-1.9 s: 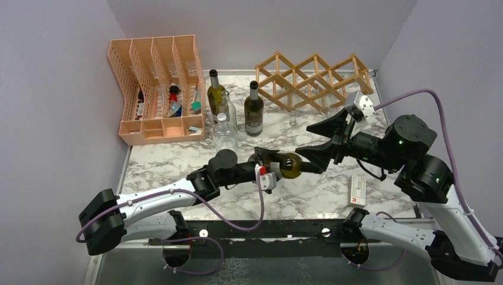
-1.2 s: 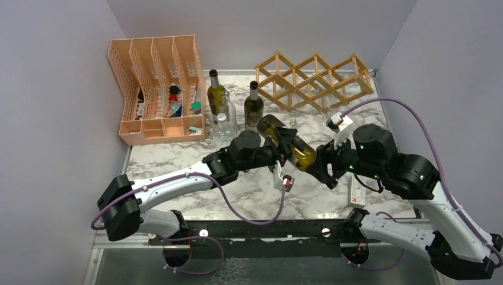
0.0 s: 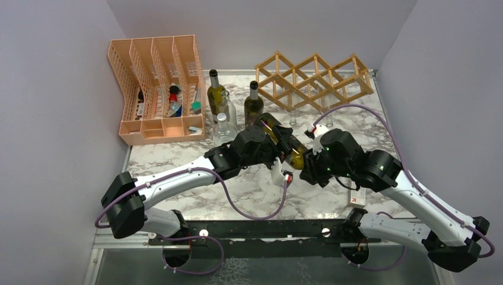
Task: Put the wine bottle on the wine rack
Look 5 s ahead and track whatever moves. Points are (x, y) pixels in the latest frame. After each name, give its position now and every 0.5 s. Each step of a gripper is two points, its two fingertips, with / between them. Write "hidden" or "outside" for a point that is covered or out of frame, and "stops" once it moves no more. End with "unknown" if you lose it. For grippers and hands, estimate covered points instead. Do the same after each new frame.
green wine bottle with black neck: (286, 142) (299, 128) (311, 110) (315, 106) (317, 123) (316, 117) (315, 112) (314, 106) (311, 95) (312, 87) (312, 85)
robot's left gripper: (293, 131)/(284, 146) (293, 120)/(288, 141) (284, 109)/(289, 136) (247, 102)/(272, 117) (241, 116)/(266, 128) (239, 117)/(264, 129) (239, 117)/(264, 129) stops
robot's right gripper: (301, 174)/(308, 171) (306, 163)/(313, 160) (315, 145)/(323, 144) (319, 135)/(326, 134) (320, 150)/(327, 150) (317, 143)/(323, 143) (315, 137)/(321, 137) (313, 134)/(319, 135) (308, 122)/(314, 123) (308, 113)/(314, 114) (307, 107)/(313, 108)

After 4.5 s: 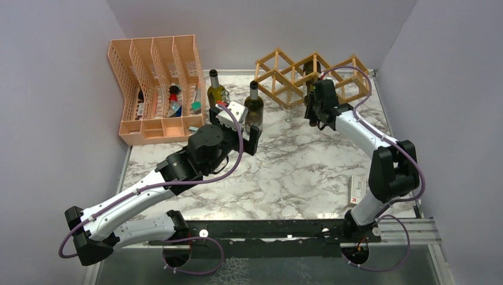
wine bottle with brown label: (254, 112) (254, 112) (254, 112) (254, 112) (254, 112) (254, 112) (256, 115) (269, 125) (282, 137) (282, 148) (282, 157)
robot's left gripper: (235, 118)/(260, 130) (235, 118)/(260, 131) (235, 118)/(260, 131) (232, 117)/(257, 129) (212, 108)/(240, 116) (202, 108)/(232, 114) (205, 110)/(234, 116) (232, 127)/(256, 138) (262, 145)/(279, 162) (280, 149)/(291, 170) (283, 151)/(291, 170)
robot's right gripper: (308, 113)/(314, 114) (307, 107)/(313, 108) (303, 100)/(317, 102) (306, 87)/(322, 88) (269, 105)/(282, 100) (247, 96)/(260, 91) (248, 93)/(253, 90) (266, 105)/(272, 101) (286, 124)/(292, 121) (285, 138)/(289, 133) (288, 141)/(292, 136)

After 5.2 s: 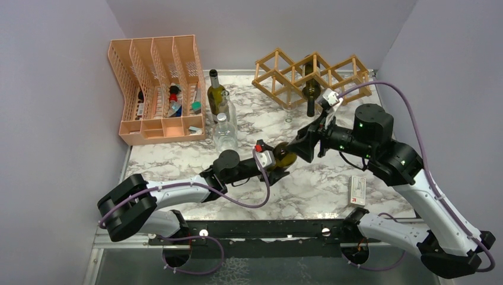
wine bottle with brown label: (282, 157) (290, 142) (290, 129) (287, 125) (285, 125) (295, 118) (311, 108) (295, 116) (279, 119) (274, 114) (274, 110)
robot's left gripper: (282, 151)/(290, 171) (291, 128)/(294, 149) (299, 111)/(293, 124) (299, 113)/(289, 124) (298, 115)/(288, 126) (299, 112)/(288, 125) (293, 103)/(289, 122) (235, 77)/(262, 93) (211, 108)/(239, 116) (202, 110)/(230, 117) (202, 110)/(230, 117)
robot's right gripper: (287, 146)/(297, 133) (302, 141)/(315, 128) (312, 155)/(327, 145) (302, 164)/(315, 157) (294, 164)/(303, 159) (297, 162)/(302, 160) (310, 146)/(317, 145) (296, 155)/(301, 154) (277, 154)/(283, 153) (269, 138)/(275, 139) (269, 139)/(274, 140)

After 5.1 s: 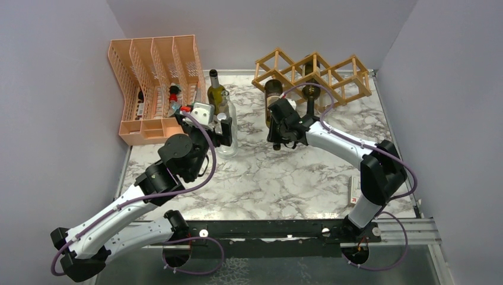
wine bottle with brown label: (274, 109) (273, 97) (273, 86) (273, 83) stops
robot's left gripper: (202, 111)/(230, 118) (202, 111)/(230, 118) (201, 111)/(229, 118) (201, 111)/(229, 118) (201, 112)/(229, 118) (201, 112)/(229, 118) (201, 111)/(230, 118) (190, 97)/(222, 104) (179, 94)/(212, 99) stops
robot's right gripper: (269, 139)/(275, 139) (267, 125)/(272, 126) (267, 115)/(273, 116) (267, 111)/(272, 113) (263, 101)/(272, 104) (263, 97)/(274, 99) (269, 96)/(283, 99) (253, 93)/(265, 91) (215, 81)/(228, 75) (206, 79)/(218, 72) (211, 76)/(216, 72)

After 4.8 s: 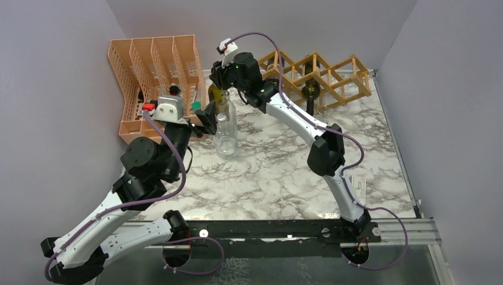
olive wine bottle with silver neck: (219, 98) (230, 99) (246, 102) (267, 123) (274, 139) (275, 149) (275, 151) (278, 150) (284, 136) (287, 128) (285, 127)
robot's left gripper: (182, 95)/(215, 101) (184, 97)/(216, 103) (193, 102)/(224, 108) (229, 122)/(253, 135) (261, 140)/(278, 158) (270, 137)/(285, 157) (277, 141)/(287, 159) (276, 140)/(285, 160) (293, 122)/(293, 141) (302, 116)/(295, 129) (302, 122)/(292, 133)
robot's right gripper: (210, 77)/(215, 74) (219, 75)/(224, 72) (239, 77)/(245, 75) (263, 94)/(269, 91) (279, 112)/(285, 109) (278, 121)/(283, 117) (279, 126)/(283, 121) (291, 129)/(304, 117) (308, 139)/(322, 130) (304, 158)/(317, 152) (295, 161)/(304, 157)

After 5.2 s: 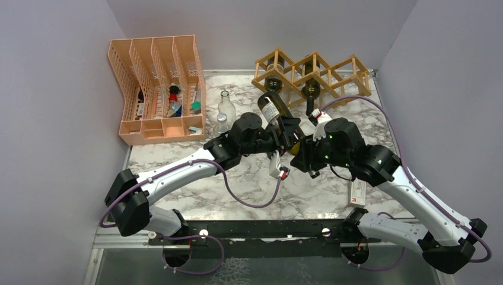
olive wine bottle with silver neck: (284, 128) (283, 127) (307, 116) (332, 106) (345, 108) (349, 120) (349, 114) (350, 107) (347, 94) (344, 86) (344, 83)
robot's left gripper: (301, 121)/(290, 133) (299, 120)/(289, 133) (299, 111)/(292, 130) (281, 100)/(293, 124) (249, 103)/(271, 118) (237, 110)/(261, 125) stops
robot's right gripper: (292, 161)/(301, 158) (292, 161)/(298, 159) (309, 146)/(316, 145) (328, 140)/(335, 140) (339, 140)/(346, 142) (342, 148)/(349, 149) (341, 139)/(347, 140) (342, 134)/(348, 134) (344, 121)/(350, 121) (342, 114)/(348, 113) (344, 109)/(350, 108)

